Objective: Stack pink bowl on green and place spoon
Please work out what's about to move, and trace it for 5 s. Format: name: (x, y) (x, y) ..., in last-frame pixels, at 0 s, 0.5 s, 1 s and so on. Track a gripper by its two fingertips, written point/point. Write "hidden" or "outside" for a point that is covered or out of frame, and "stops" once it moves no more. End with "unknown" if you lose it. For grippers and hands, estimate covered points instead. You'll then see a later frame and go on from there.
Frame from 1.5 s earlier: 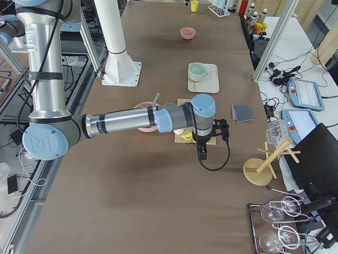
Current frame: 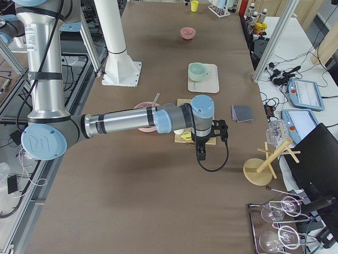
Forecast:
small pink bowl: (188, 33) (188, 33) (188, 33) (188, 33) (188, 33) (188, 33) (188, 33) (188, 33) (191, 34) (195, 35) (200, 43)
left gripper: (186, 6)/(186, 5) (186, 6)/(186, 5) (186, 6)/(186, 5) (187, 6)/(187, 5) (187, 6)/(187, 5) (188, 9)/(188, 8) (188, 18)/(188, 17) (188, 28)/(188, 26) (192, 30)/(192, 29) (196, 31)/(196, 30) (201, 39)/(201, 37)
right gripper: (202, 161)/(202, 157) (202, 160)/(202, 157) (202, 160)/(202, 156) (202, 160)/(202, 156) (202, 160)/(202, 156) (202, 158)/(202, 155) (201, 154)/(201, 150) (201, 149)/(201, 146) (203, 141)/(203, 137) (206, 131)/(206, 127) (204, 121)/(204, 117)

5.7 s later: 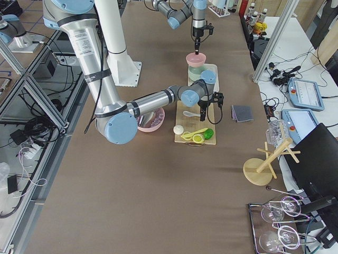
small pink bowl: (196, 60) (198, 63) (198, 65) stops
white spoon: (192, 114) (192, 114) (193, 111) (193, 108) (196, 85) (199, 62) hidden hidden hidden (200, 72) (200, 72)
left gripper: (196, 55)/(196, 53) (199, 58)/(199, 57) (199, 58)/(199, 56) (199, 58)/(199, 56) (198, 51)/(198, 49) (196, 44)/(196, 42) (197, 38)/(197, 37) (195, 30)/(195, 28) (191, 16)/(191, 14) (190, 8)/(190, 7) (191, 8)/(191, 7)
right gripper: (202, 121)/(202, 118) (199, 123)/(199, 119) (199, 117)/(199, 115) (200, 111)/(200, 109) (202, 88)/(202, 87) (205, 66)/(205, 65) (209, 83)/(209, 81) (213, 110)/(213, 107) (219, 152)/(219, 149) (221, 176)/(221, 173) (219, 178)/(219, 174)

